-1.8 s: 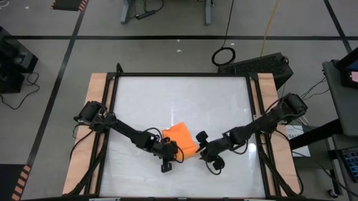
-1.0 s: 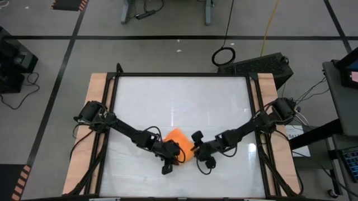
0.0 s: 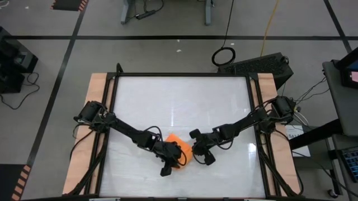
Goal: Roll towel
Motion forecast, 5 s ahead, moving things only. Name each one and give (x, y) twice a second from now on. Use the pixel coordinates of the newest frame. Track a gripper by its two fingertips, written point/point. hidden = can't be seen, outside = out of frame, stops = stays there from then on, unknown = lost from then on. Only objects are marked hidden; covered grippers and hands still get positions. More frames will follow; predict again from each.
orange towel: (177, 151) (177, 153) (179, 148) (180, 143) (178, 141) (175, 143) (174, 143) (171, 143) stops
robot's left gripper: (180, 167)/(179, 169) (173, 166)/(172, 173) (169, 153)/(169, 158) (173, 137)/(173, 140) (174, 131)/(174, 134) (173, 131)/(172, 135) (176, 132)/(175, 136) (174, 125)/(173, 133) (166, 151)/(164, 159) (168, 155)/(167, 164) (164, 155)/(164, 163)
robot's right gripper: (192, 152)/(192, 152) (194, 153)/(194, 153) (196, 156)/(196, 156) (192, 152)/(192, 152) (185, 156)/(185, 156) (183, 156)/(183, 156) (183, 155)/(182, 153) stops

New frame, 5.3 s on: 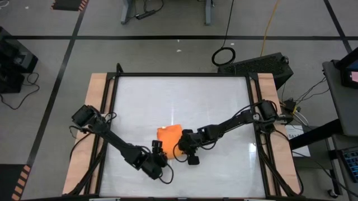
orange towel: (171, 142) (171, 142) (171, 143) (172, 147) (173, 150) (173, 152) (172, 154) (172, 153) (175, 147) (177, 143) (177, 142)
robot's left gripper: (167, 154)/(166, 161) (167, 153)/(167, 158) (166, 157)/(166, 158) (169, 162)/(169, 163) (169, 165)/(169, 166) (170, 168)/(170, 169) (169, 172)/(169, 174) (164, 164)/(163, 169) (160, 154)/(160, 159) (167, 153)/(166, 161) (168, 149)/(166, 159)
robot's right gripper: (183, 152)/(183, 151) (183, 153)/(183, 153) (187, 157)/(185, 151) (191, 161)/(187, 155) (193, 164)/(189, 159) (190, 164)/(187, 159) (188, 162)/(185, 157) (190, 157)/(190, 157) (192, 156)/(192, 156) (187, 154)/(187, 154) (186, 154)/(186, 154)

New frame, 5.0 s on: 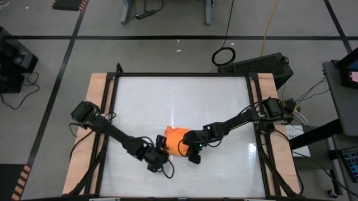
orange towel: (177, 142) (178, 145) (179, 148) (181, 150) (181, 149) (180, 147) (179, 147) (180, 148) (180, 148) (181, 148) (182, 150)
robot's left gripper: (168, 149)/(166, 159) (168, 149)/(167, 154) (168, 154)/(168, 154) (170, 160)/(170, 160) (171, 156)/(171, 156) (170, 154)/(170, 154) (174, 146)/(173, 152) (172, 141)/(170, 150) (173, 148)/(169, 157) (171, 150)/(168, 158) (172, 149)/(170, 154)
robot's right gripper: (186, 154)/(186, 154) (186, 155)/(186, 155) (189, 158)/(188, 155) (195, 167)/(192, 161) (191, 166)/(187, 160) (189, 160)/(187, 153) (187, 153)/(186, 151) (187, 155)/(187, 155) stops

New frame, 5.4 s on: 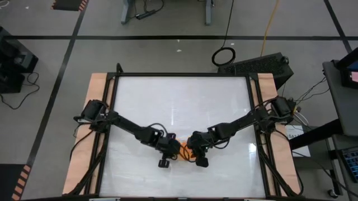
robot's left gripper: (174, 155)/(174, 156) (175, 157)/(175, 157) (172, 157)/(172, 158) (173, 157)/(173, 157) (173, 156)/(173, 157) (174, 155)/(174, 157) (172, 145)/(171, 149) (174, 151)/(172, 155) (175, 150)/(172, 158) (175, 151)/(174, 157) (177, 150)/(177, 155)
robot's right gripper: (191, 156)/(191, 155) (195, 154)/(195, 151) (196, 154)/(196, 149) (197, 161)/(193, 155) (194, 160)/(192, 154) (194, 157)/(192, 150) (195, 156)/(194, 151) (194, 154)/(194, 150) (194, 155)/(193, 151) (195, 156)/(194, 152) (201, 151)/(200, 144)

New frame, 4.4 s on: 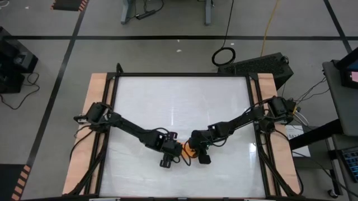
orange towel: (186, 150) (187, 148) (188, 140) (186, 138) stops
robot's left gripper: (176, 150)/(174, 157) (177, 151)/(176, 156) (179, 140)/(179, 145) (178, 132)/(177, 141) (165, 115)/(165, 125) (151, 123)/(153, 130) (148, 125)/(150, 131) (144, 121)/(147, 127) stops
robot's right gripper: (195, 156)/(194, 153) (200, 152)/(198, 146) (205, 147)/(205, 140) (216, 139)/(216, 131) (224, 131)/(224, 124) (223, 132)/(223, 126) (222, 128)/(223, 122) stops

